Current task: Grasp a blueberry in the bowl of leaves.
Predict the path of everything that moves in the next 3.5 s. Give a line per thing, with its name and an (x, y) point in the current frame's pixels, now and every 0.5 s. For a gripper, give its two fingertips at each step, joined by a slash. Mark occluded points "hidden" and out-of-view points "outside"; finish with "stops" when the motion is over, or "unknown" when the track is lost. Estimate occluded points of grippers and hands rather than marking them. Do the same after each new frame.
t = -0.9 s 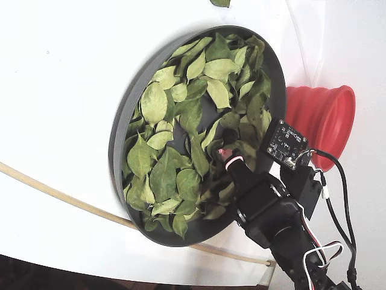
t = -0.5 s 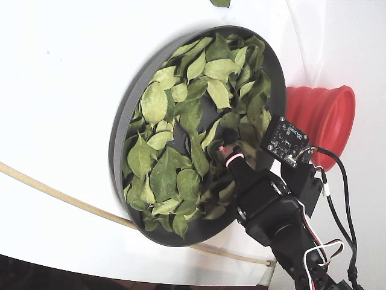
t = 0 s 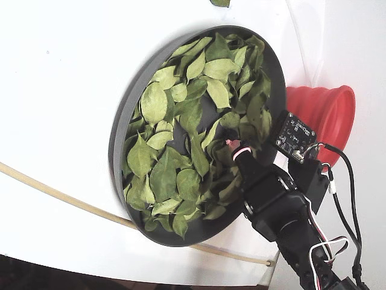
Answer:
narrow pale green leaf: (210, 134) (210, 134) (210, 134) (210, 134) (216, 128) (213, 129) stops
black robot gripper: (228, 142)/(227, 147) (225, 137)/(224, 142) (221, 132)/(221, 137) (220, 125)/(220, 130) (220, 125)/(220, 129) (220, 126)/(220, 130) (220, 127)/(220, 131) (220, 130)/(221, 134)

